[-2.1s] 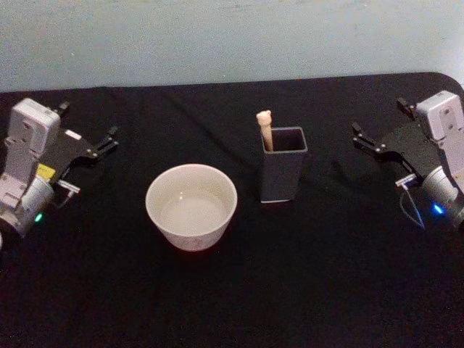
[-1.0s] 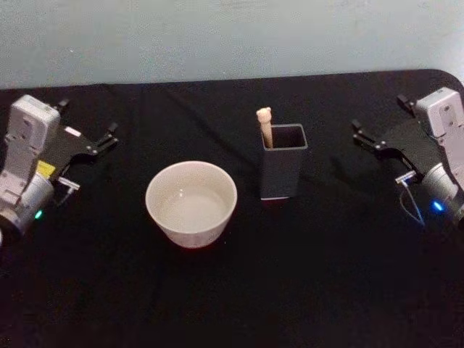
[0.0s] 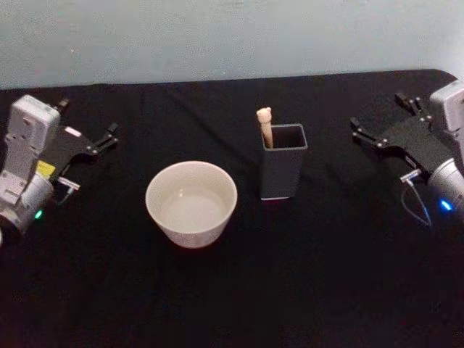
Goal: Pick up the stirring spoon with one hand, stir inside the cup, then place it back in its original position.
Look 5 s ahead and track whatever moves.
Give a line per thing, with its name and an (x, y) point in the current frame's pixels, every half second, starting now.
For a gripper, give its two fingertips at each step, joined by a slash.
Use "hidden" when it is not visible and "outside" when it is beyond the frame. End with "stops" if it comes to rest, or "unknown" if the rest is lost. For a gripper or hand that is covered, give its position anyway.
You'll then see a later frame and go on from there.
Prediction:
robot's right gripper: (355, 119)/(398, 95) (334, 118)/(373, 91) (304, 145)/(338, 114) (287, 156)/(317, 124) (275, 149)/(304, 118) (265, 137)/(295, 107) (256, 133)/(286, 103) (254, 133)/(284, 103) (256, 130)/(281, 105) (263, 123)/(275, 111) (268, 120)/(273, 114)

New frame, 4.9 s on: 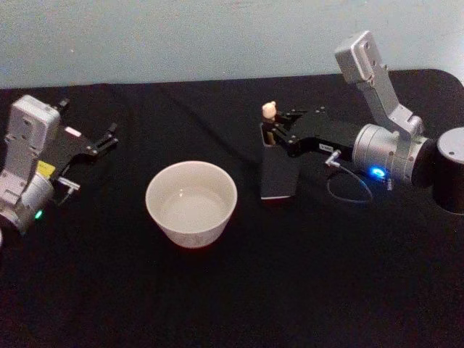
spoon with beige bear handle: (270, 144) (270, 137) (273, 109) (276, 81) (262, 68) (230, 82) (201, 108) (193, 134) (193, 158) (194, 173) (197, 175)
robot's right gripper: (268, 120)/(273, 114) (267, 112)/(272, 106) (273, 77)/(279, 71) (278, 48)/(284, 42) (267, 33)/(273, 27) (229, 50)/(235, 44) (197, 79)/(203, 73) (189, 112)/(195, 105) (191, 142)/(196, 135) (192, 151)/(197, 144) (194, 155)/(199, 148)

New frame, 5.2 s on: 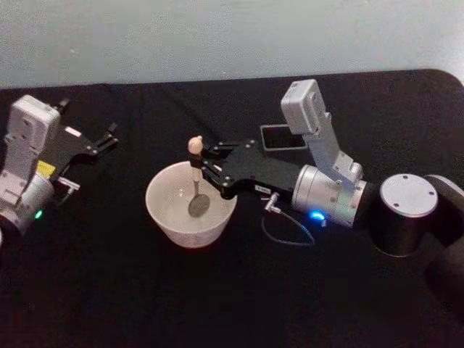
spoon with beige bear handle: (197, 176) (202, 178) (205, 186) (195, 196) (185, 193) (192, 182) (203, 182) (205, 187) (190, 193) (182, 186) (190, 184)
robot's right gripper: (193, 155)/(198, 148) (196, 151)/(201, 145) (205, 160)/(210, 153) (189, 177)/(194, 169) (175, 169)/(180, 161) (184, 157)/(189, 150) (204, 155)/(209, 149) (203, 169)/(208, 162) (185, 173)/(190, 166) (175, 163)/(180, 155) (181, 147)/(186, 140)

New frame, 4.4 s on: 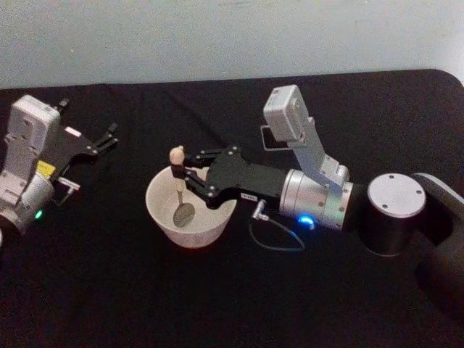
spoon with beige bear handle: (181, 186) (189, 184) (198, 182) (202, 180) (192, 178) (182, 175) (185, 166) (190, 153) (194, 122) (221, 82) (263, 70)
robot's right gripper: (175, 165)/(180, 158) (180, 147)/(184, 140) (195, 146)/(199, 140) (200, 158)/(205, 151) (187, 165)/(192, 157) (174, 155)/(179, 147) (182, 141)/(187, 134) (187, 136)/(192, 129) (191, 100)/(196, 93) (221, 49)/(227, 42) (272, 39)/(280, 33)

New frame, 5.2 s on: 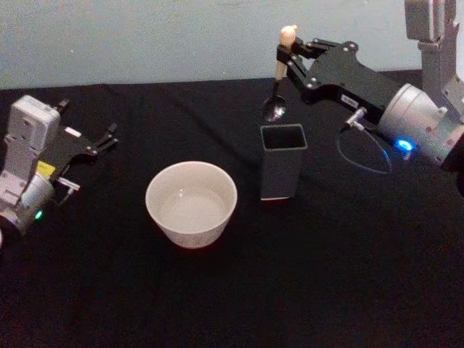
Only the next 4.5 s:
spoon with beige bear handle: (280, 73) (281, 95) (283, 116) (282, 134) (281, 145) (280, 148) (273, 149) (269, 149) stops
robot's right gripper: (283, 47)/(290, 41) (288, 66)/(295, 60) (285, 90)/(292, 84) (282, 110)/(288, 105) (281, 120)/(287, 115) (280, 120)/(287, 115) (270, 125)/(294, 107) (265, 130)/(300, 103) (277, 87)/(317, 61) (317, 95)/(362, 75)

